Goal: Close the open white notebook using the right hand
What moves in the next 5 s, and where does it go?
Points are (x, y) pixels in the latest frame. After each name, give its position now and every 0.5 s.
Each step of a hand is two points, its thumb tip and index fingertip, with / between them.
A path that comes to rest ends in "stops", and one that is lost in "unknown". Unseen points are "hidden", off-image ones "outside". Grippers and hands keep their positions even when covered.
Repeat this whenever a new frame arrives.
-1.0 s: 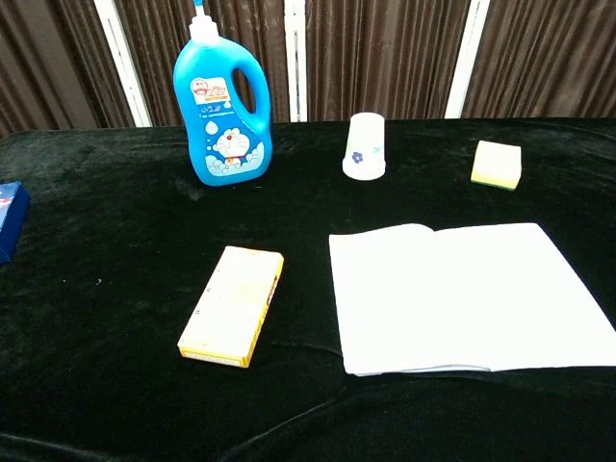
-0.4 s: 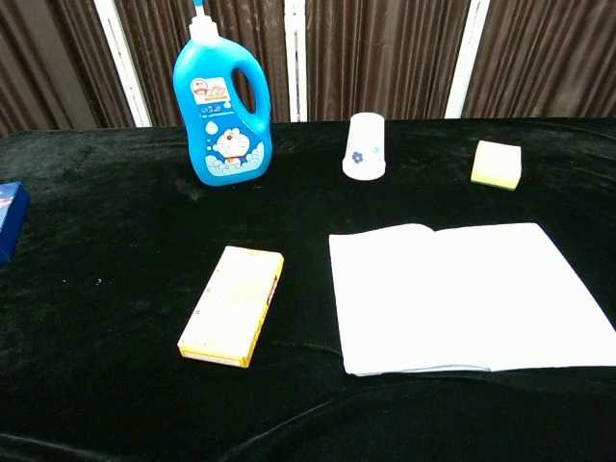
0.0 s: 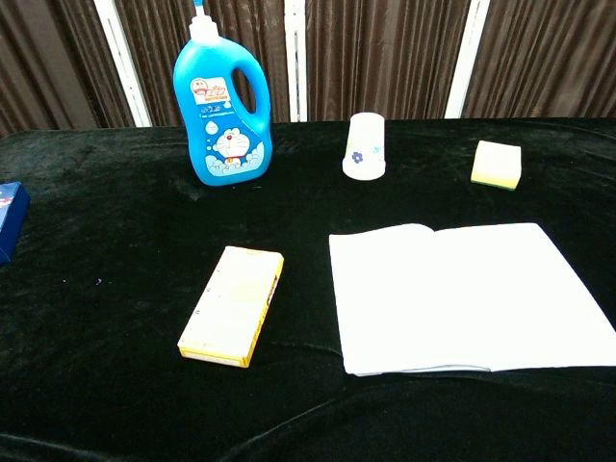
white notebook: (462, 298) (462, 298) (462, 298) (462, 298) (462, 298) (464, 296) (469, 285) (479, 271) (494, 259) (522, 248) (528, 276)
right robot hand: outside (533, 298)/(480, 190) (473, 340)/(426, 224) (428, 361)/(393, 250) (410, 372)/(381, 263) (412, 376)/(389, 270) (417, 350)/(403, 248) (427, 311)/(425, 222) (454, 270)/(457, 196) (512, 224)/(530, 148) (591, 192)/(608, 114)

